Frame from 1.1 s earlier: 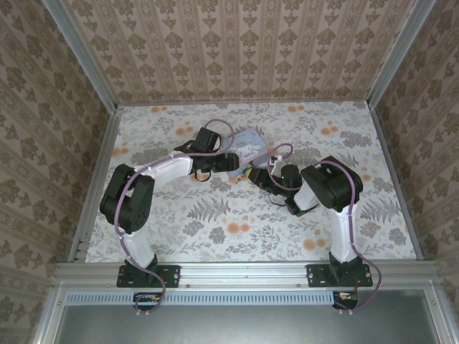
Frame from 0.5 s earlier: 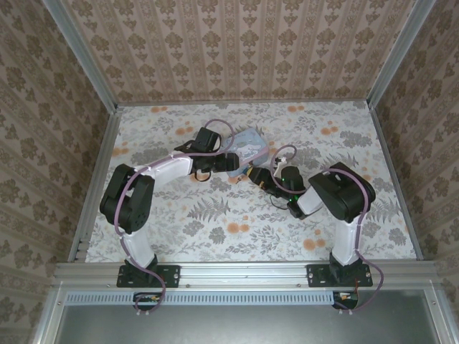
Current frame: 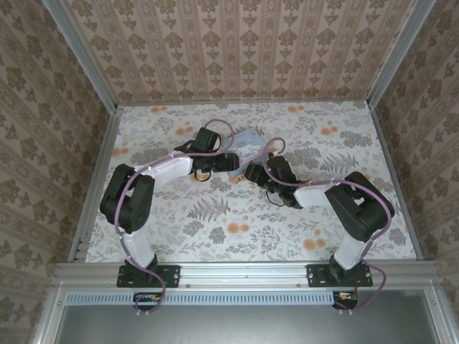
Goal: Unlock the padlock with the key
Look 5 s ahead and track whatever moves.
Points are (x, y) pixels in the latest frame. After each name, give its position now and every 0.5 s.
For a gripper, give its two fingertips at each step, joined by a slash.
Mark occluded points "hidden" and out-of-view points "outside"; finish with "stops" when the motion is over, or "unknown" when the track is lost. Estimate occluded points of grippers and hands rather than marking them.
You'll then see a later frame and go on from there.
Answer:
small blue padlock with key: (245, 173) hidden hidden hidden hidden (256, 168) (257, 169) (258, 169) hidden hidden (279, 168)
robot's left gripper: (216, 167)/(235, 165) (217, 167)/(236, 165) (218, 167)/(236, 165) (218, 166)/(236, 164) (218, 166)/(236, 164) (219, 166)/(237, 164) (223, 168)/(240, 165) (226, 168)/(243, 166) (229, 168)/(245, 166) (227, 168)/(244, 166) (212, 171)/(232, 168)
robot's right gripper: (248, 171)/(258, 176) (246, 170)/(257, 175) (244, 171)/(255, 175) (246, 171)/(255, 174) (253, 174)/(255, 174) (255, 174)/(256, 175) (256, 173)/(257, 174) (257, 171)/(258, 171) (271, 156)/(272, 157) (281, 162)/(287, 169) (300, 152)/(310, 164)

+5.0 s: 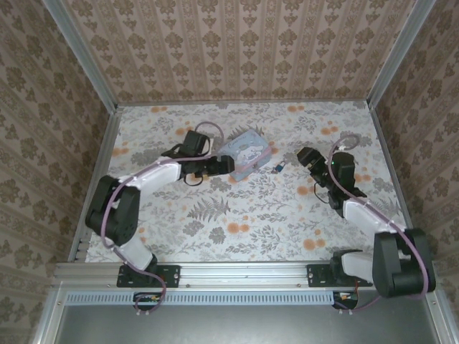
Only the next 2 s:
robot's left gripper: (212, 171)/(231, 168) (155, 141)/(181, 136) (126, 160)/(153, 155) (133, 172)/(158, 169) (137, 164)/(161, 163)
robot's right gripper: (300, 152)/(311, 164) (318, 142)/(338, 153) (322, 159)/(346, 166) (312, 163)/(336, 165) (307, 156)/(331, 156)

